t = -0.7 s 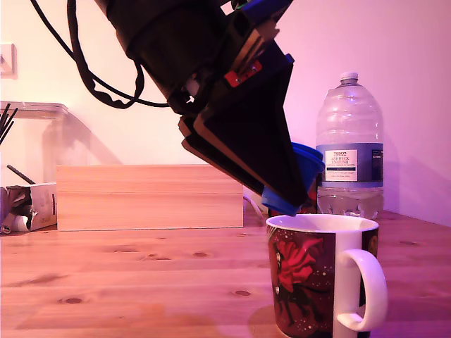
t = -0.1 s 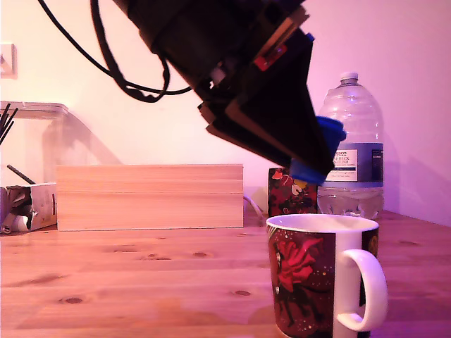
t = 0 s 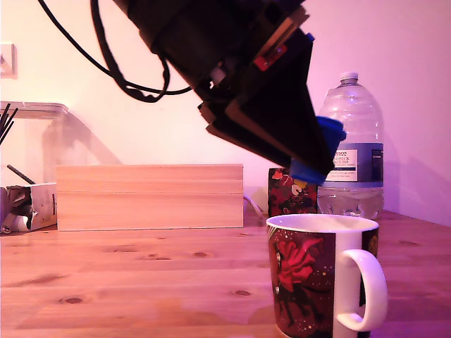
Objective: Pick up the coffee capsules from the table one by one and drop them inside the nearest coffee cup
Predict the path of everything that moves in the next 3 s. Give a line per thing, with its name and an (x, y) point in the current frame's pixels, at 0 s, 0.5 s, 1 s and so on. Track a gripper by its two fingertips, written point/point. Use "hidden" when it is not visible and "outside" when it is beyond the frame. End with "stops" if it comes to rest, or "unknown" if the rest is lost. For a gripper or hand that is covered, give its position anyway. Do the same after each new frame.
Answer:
blue coffee capsule: (316, 149) (328, 156) (328, 189) hidden hidden hidden hidden
black robot gripper: (328, 175)/(299, 169) (339, 179)/(312, 173) (334, 213)/(311, 202) (342, 218)/(305, 210) (350, 223)/(300, 218) (313, 165)/(280, 161) (276, 108)/(261, 104)

